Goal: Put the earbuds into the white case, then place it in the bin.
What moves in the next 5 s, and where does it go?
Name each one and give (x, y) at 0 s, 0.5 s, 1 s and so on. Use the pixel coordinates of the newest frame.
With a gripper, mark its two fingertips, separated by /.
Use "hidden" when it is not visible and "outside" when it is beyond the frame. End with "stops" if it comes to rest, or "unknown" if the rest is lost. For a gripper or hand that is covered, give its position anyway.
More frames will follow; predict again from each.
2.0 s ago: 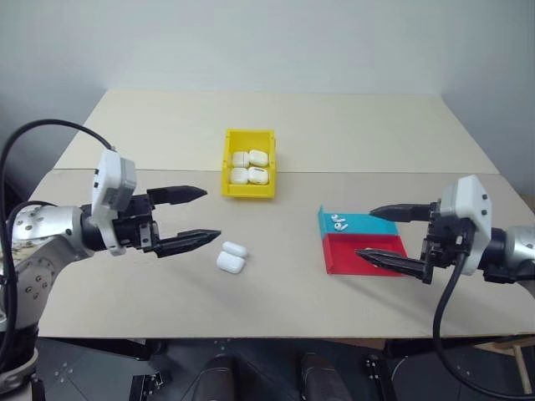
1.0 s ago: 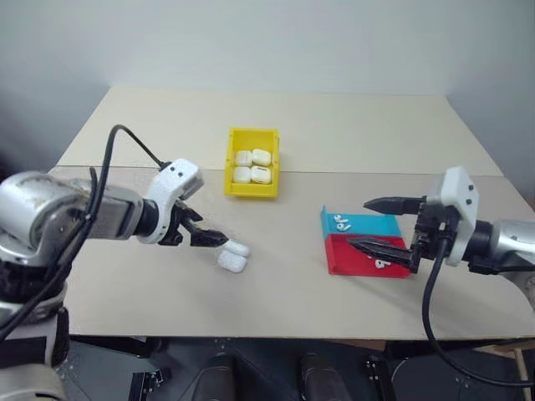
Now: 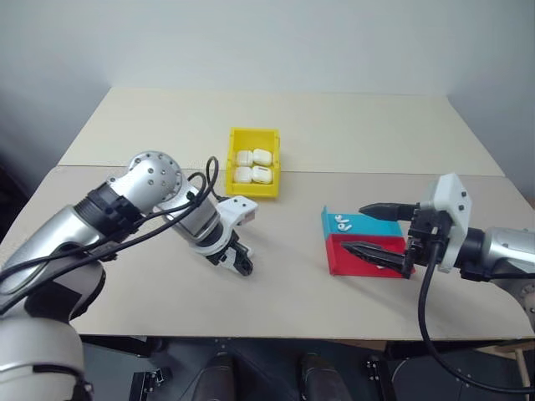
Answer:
white earbud charging case: (233, 257) (233, 257) (236, 223) (259, 151) (294, 181) (300, 199) (297, 199) (298, 200) (303, 189) (306, 188) (309, 188)
white earbud: (382, 263) (382, 263) (382, 263) (382, 263) (382, 263) (382, 263) (382, 263) (379, 261) (357, 140) (341, 151) (325, 162)
left gripper: (250, 273)/(226, 248) (244, 269)/(224, 252) (246, 236)/(227, 220) (275, 166)/(252, 145) (308, 211)/(290, 169) (314, 228)/(296, 186) (311, 229)/(293, 188) (311, 231)/(293, 190) (314, 219)/(299, 179) (317, 218)/(302, 178) (319, 217)/(304, 178)
right gripper: (340, 244)/(359, 211) (339, 244)/(357, 211) (347, 243)/(364, 210) (368, 242)/(381, 207) (379, 270)/(381, 236) (380, 276)/(385, 247) (375, 275)/(381, 253) (375, 266)/(379, 256) (349, 143)/(356, 132) (333, 155)/(340, 143) (317, 167)/(325, 154)

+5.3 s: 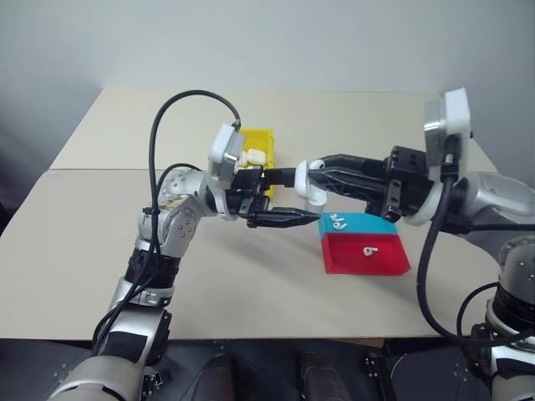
white earbud charging case: (311, 187) (306, 187) (301, 187) (295, 186) (292, 187) (289, 187) (288, 188) (289, 186) (297, 181) (308, 179) (305, 180)
white earbud: (315, 169) (311, 171) (306, 174) (301, 176) (296, 177) (293, 177) (291, 178) (293, 176) (302, 171) (313, 170) (311, 172)
white earbud: (341, 226) (341, 226) (341, 226) (341, 226) (341, 226) (341, 226) (338, 225) (346, 205) (340, 164) (320, 163) (312, 182)
left gripper: (320, 216)/(306, 177) (317, 216)/(302, 177) (312, 216)/(296, 177) (308, 216)/(291, 177) (305, 217)/(287, 178) (302, 217)/(285, 178) (301, 217)/(284, 178) (302, 215)/(284, 177) (309, 210)/(292, 172) (318, 209)/(303, 170) (316, 210)/(300, 172)
right gripper: (308, 174)/(315, 161) (318, 187)/(322, 173) (331, 204)/(330, 188) (344, 221)/(338, 203) (342, 227)/(336, 214) (339, 229)/(333, 220) (337, 229)/(332, 221) (343, 210)/(342, 202) (338, 163)/(342, 155) (320, 160)/(324, 154) (313, 185)/(316, 173)

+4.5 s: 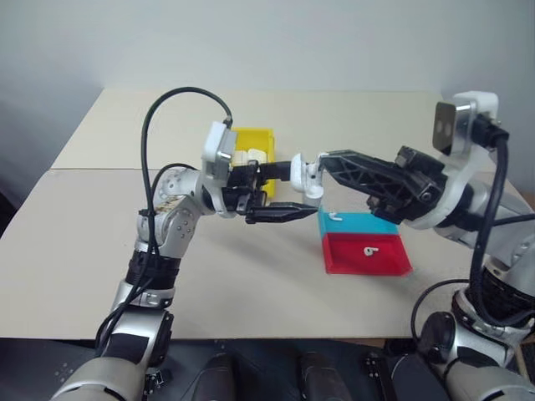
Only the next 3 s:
white earbud charging case: (308, 179) (305, 180) (306, 183) (325, 203) (304, 180) (272, 147) (257, 137)
white earbud: (313, 170) (311, 172) (312, 174) (330, 193) hidden hidden hidden
white earbud: (320, 163) (312, 182) (313, 190) (332, 208) hidden hidden hidden
left gripper: (318, 209)/(303, 170) (316, 210)/(300, 172) (317, 213)/(302, 174) (332, 228)/(321, 191) (312, 198)/(298, 171) (283, 156)/(264, 142) (268, 144)/(249, 134)
right gripper: (320, 160)/(324, 154) (313, 185)/(316, 173) (331, 194)/(334, 181) (307, 177)/(310, 171) (314, 174)/(317, 171) (331, 177)/(335, 173) (337, 179)/(340, 175)

